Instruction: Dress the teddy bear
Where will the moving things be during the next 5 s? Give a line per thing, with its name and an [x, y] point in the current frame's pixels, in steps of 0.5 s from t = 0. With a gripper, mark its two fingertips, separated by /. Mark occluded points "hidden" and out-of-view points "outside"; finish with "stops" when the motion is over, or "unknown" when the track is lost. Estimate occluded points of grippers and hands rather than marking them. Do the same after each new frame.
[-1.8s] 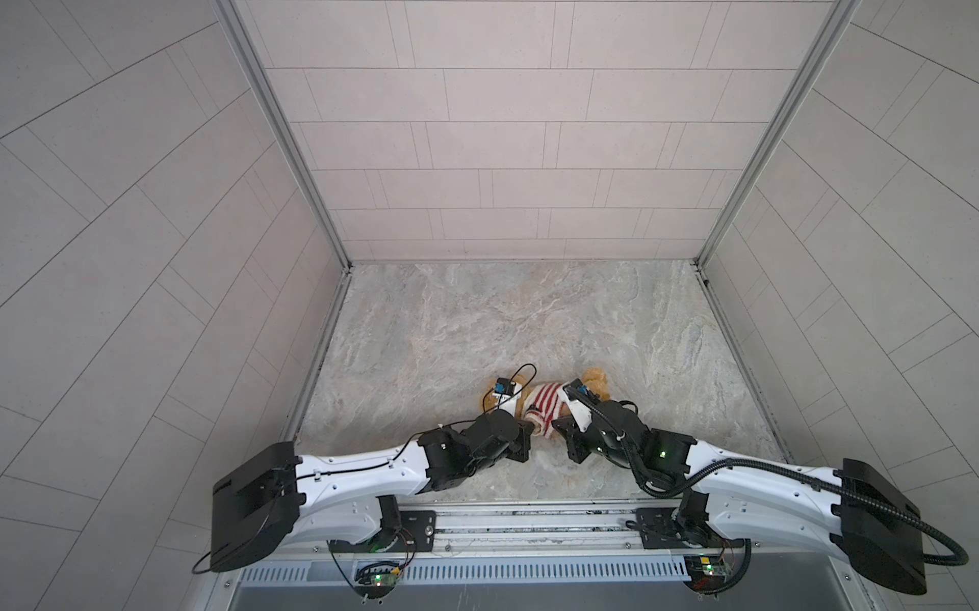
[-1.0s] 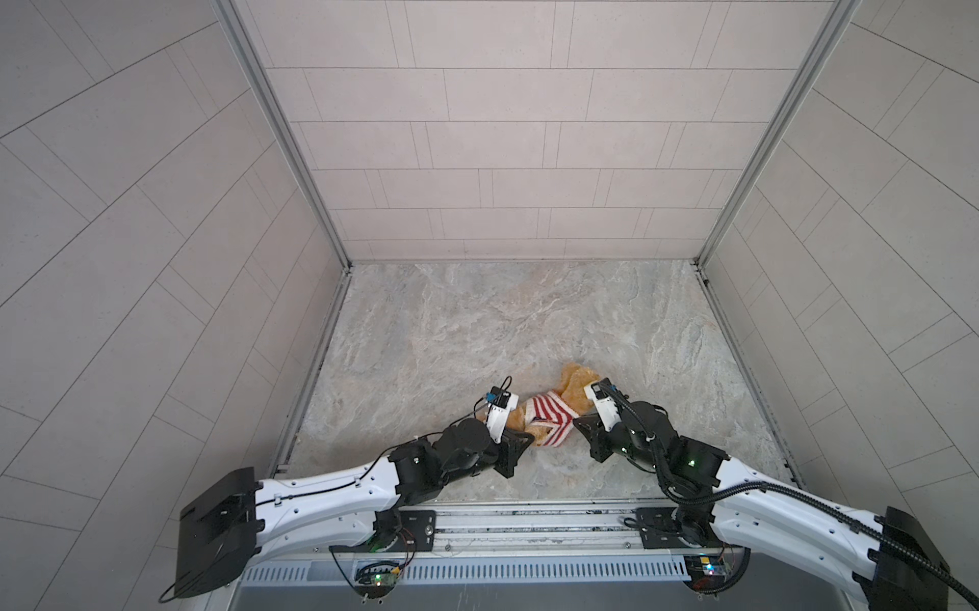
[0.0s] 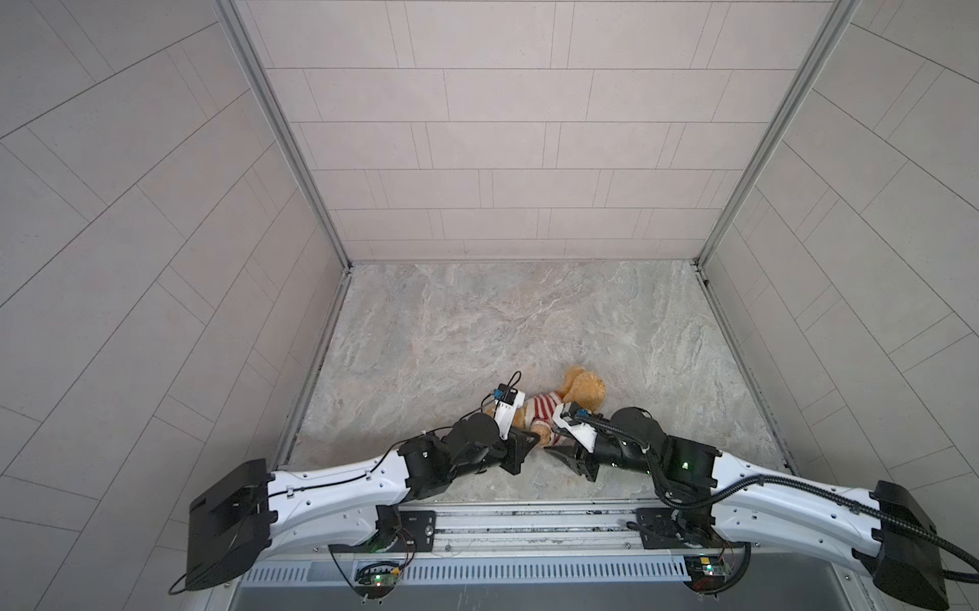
brown teddy bear: [549, 406] [553, 411] [557, 415] [560, 418] [563, 414] [567, 413] [566, 418] stops
red and white striped sweater: [545, 414] [547, 418] [549, 423] [552, 426] [556, 423] [559, 423] [561, 427] stops
right gripper: [545, 449]/[557, 426] [546, 445]/[556, 426] [548, 440]/[556, 426] [549, 437]/[555, 425] [547, 435]/[553, 421] [549, 430]/[553, 418] [547, 427]/[552, 418] [547, 424]/[553, 419] [561, 417]/[566, 412] [567, 412]/[572, 408] [560, 409]/[564, 404]

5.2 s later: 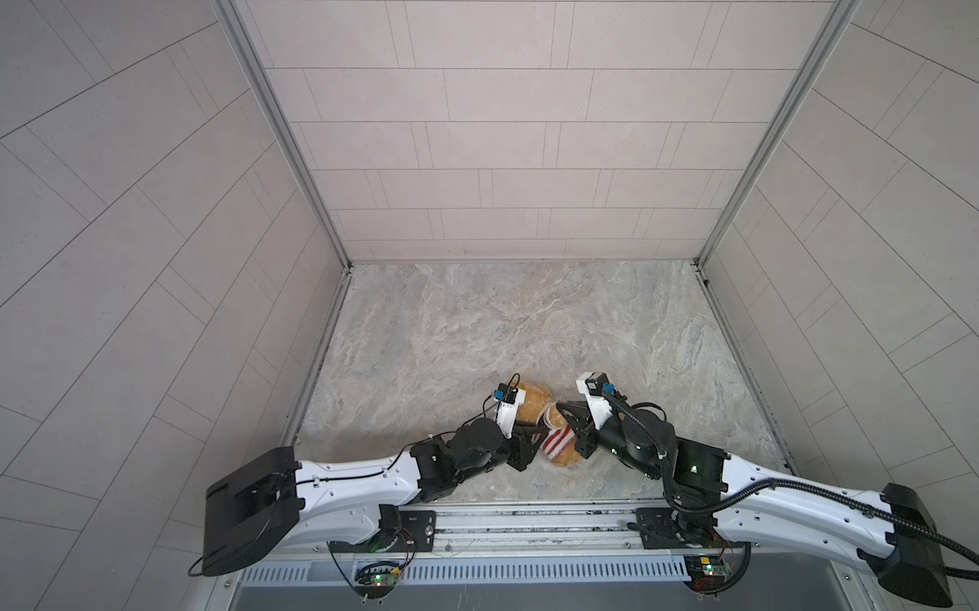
brown teddy bear: [569, 422] [574, 419] [568, 419] [560, 422] [554, 425] [549, 429] [541, 432] [532, 435] [523, 434] [529, 434] [516, 417]
red and white striped sweater: [561, 432] [564, 427] [560, 426] [553, 427] [547, 428] [541, 429] [536, 431] [531, 434] [521, 434] [531, 432] [519, 414]
left gripper: [545, 426]/[549, 429] [544, 425]/[549, 428] [536, 419]/[541, 423] [528, 414]/[533, 419] [521, 413]/[526, 417] [514, 411]/[518, 416] [514, 414]/[518, 419] [516, 417]/[519, 423] [512, 412]/[515, 419] [525, 435]/[528, 441] [505, 420]/[508, 426]
right gripper: [555, 406]/[560, 402] [556, 404]/[560, 399] [561, 402]/[566, 399] [566, 399]/[571, 396] [569, 396]/[575, 392] [572, 392]/[579, 387] [561, 405]/[568, 400] [546, 423]/[552, 417] [536, 428]/[542, 422] [554, 406]/[561, 402] [546, 431]/[552, 425]

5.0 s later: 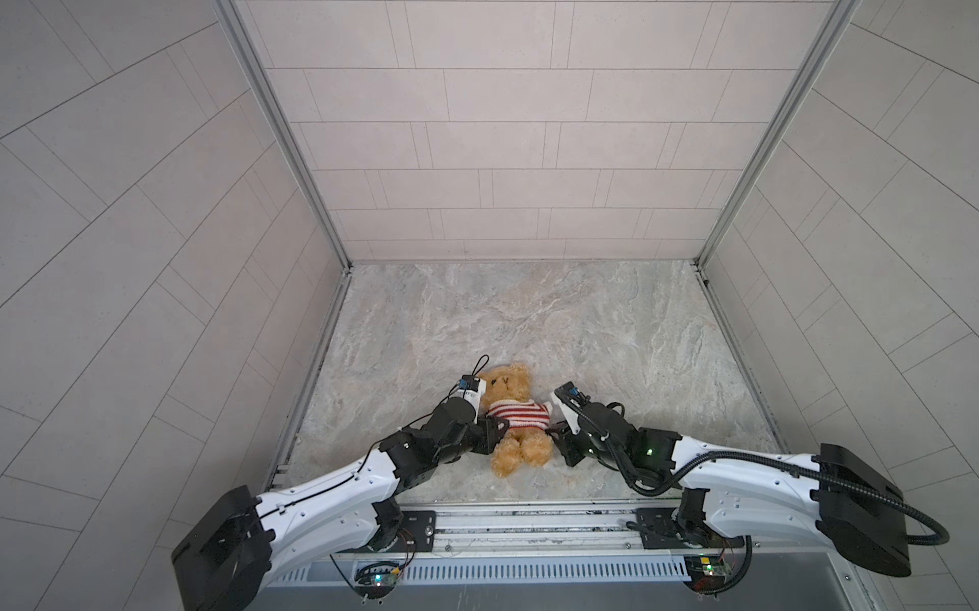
brown teddy bear: [516, 417] [488, 426] [486, 426] [486, 426] [485, 427] [486, 428] [487, 429] [489, 429] [495, 429] [505, 428] [511, 429]
red and white striped sweater: [519, 414] [502, 419] [500, 423] [499, 424] [497, 426] [496, 428] [497, 430] [498, 433] [505, 432] [516, 429] [520, 425]
right gripper: [546, 431]/[552, 425] [516, 438]/[523, 431] [526, 422]/[532, 415] [528, 419]/[537, 412] [518, 418]/[527, 411] [513, 421]/[522, 413] [513, 428]/[522, 419] [514, 434]/[522, 425] [524, 433]/[531, 425] [540, 428]/[547, 421] [549, 424]/[555, 419]

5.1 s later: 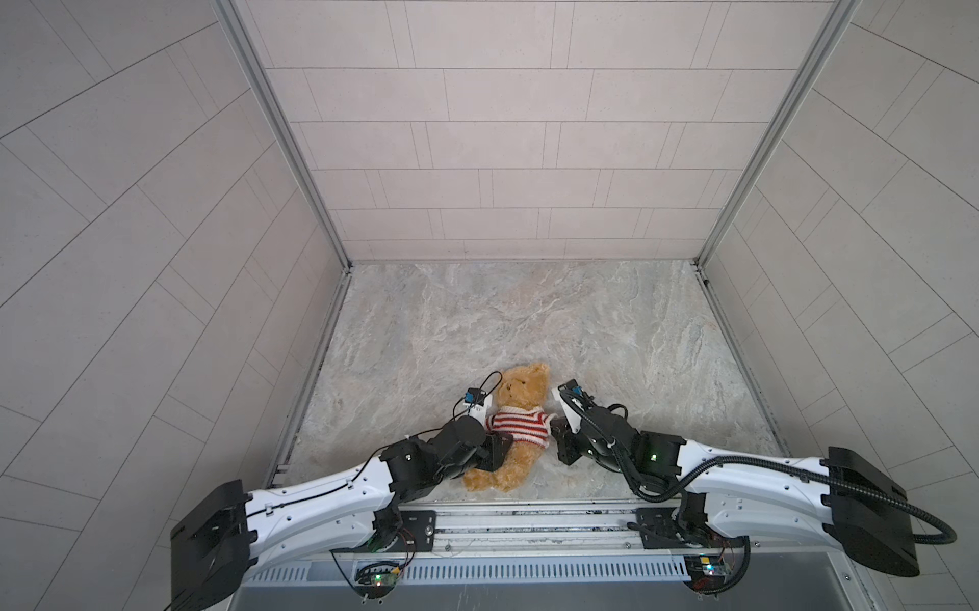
brown teddy bear: [512, 429] [518, 429] [525, 427] stops
left gripper: [509, 435]/[512, 440] [500, 428]/[503, 434] [506, 428]/[509, 434] [539, 437]/[544, 442] [541, 436]/[545, 440] [527, 434]/[530, 438] [525, 434]/[528, 438] [525, 434]/[528, 438] [525, 434]/[528, 438] [520, 434]/[523, 438] [514, 434]/[517, 438]

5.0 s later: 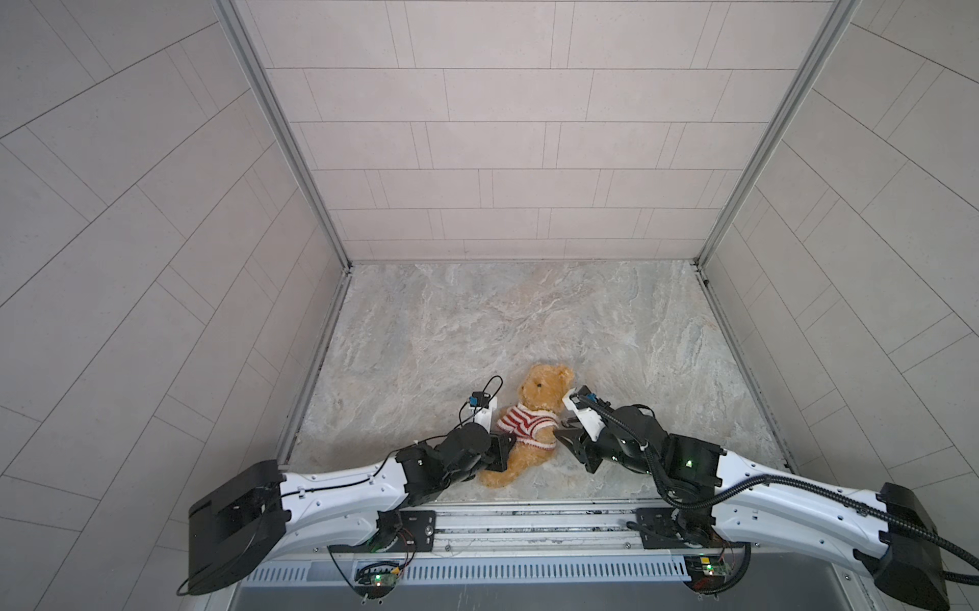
brown teddy bear: [529, 425] [529, 425] [531, 425] [534, 426] [536, 426] [537, 426] [543, 414] [543, 400] [544, 392] [547, 395] [549, 400]
red and white striped sweater: [529, 426] [528, 425] [530, 427] [533, 429] [535, 428] [537, 428] [540, 418] [539, 404] [538, 397] [540, 400] [543, 405]
left gripper: [514, 434]/[517, 438] [515, 434]/[518, 438] [516, 433]/[519, 438] [516, 432]/[519, 437] [516, 431]/[519, 436] [516, 431]/[519, 435] [519, 421]/[527, 426] [526, 422]/[539, 427] [531, 416]/[545, 420] [529, 413]/[539, 417] [525, 411]/[531, 415]
right gripper: [552, 434]/[561, 426] [545, 442]/[555, 425] [552, 435]/[559, 424] [561, 429]/[567, 423] [559, 428]/[565, 421] [557, 426]/[563, 420] [552, 412]/[558, 407] [547, 399]/[553, 395] [545, 396]/[551, 391] [551, 397]/[556, 392] [558, 399]/[563, 394]

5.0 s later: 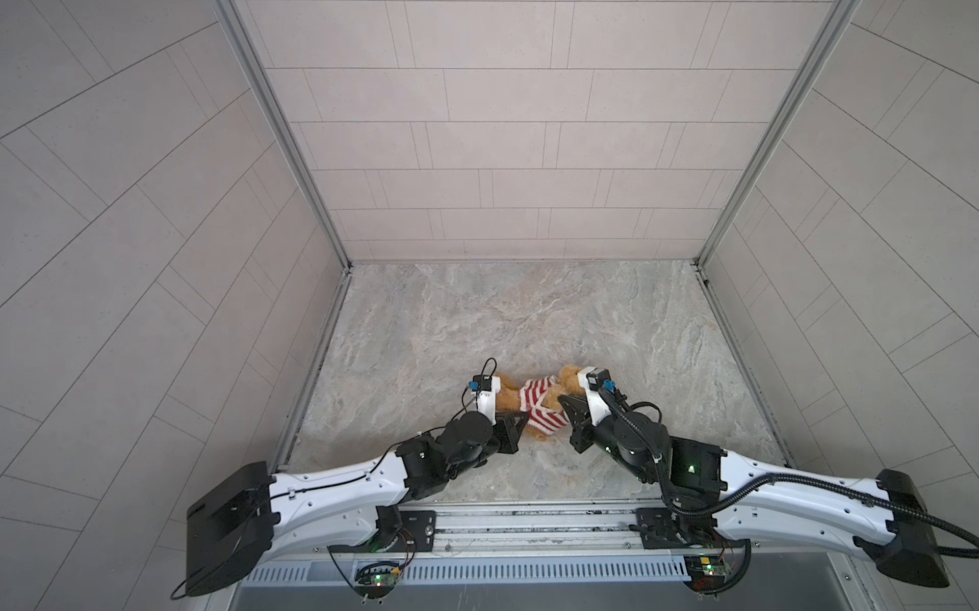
left gripper: [525, 411]/[531, 415] [519, 417]/[525, 420] [519, 418]/[525, 421] [516, 412]/[523, 415] [510, 408]/[518, 413] [509, 413]/[522, 418] [506, 412]/[527, 419] [498, 410]/[526, 420] [491, 411]/[525, 424] [509, 412]/[537, 425] [526, 414]/[548, 425]
right gripper: [558, 399]/[563, 394] [558, 401]/[564, 397] [555, 405]/[561, 401] [555, 405]/[561, 401] [556, 401]/[562, 396] [553, 395]/[559, 390] [553, 390]/[559, 387] [556, 387]/[562, 382] [560, 380]/[567, 377] stops

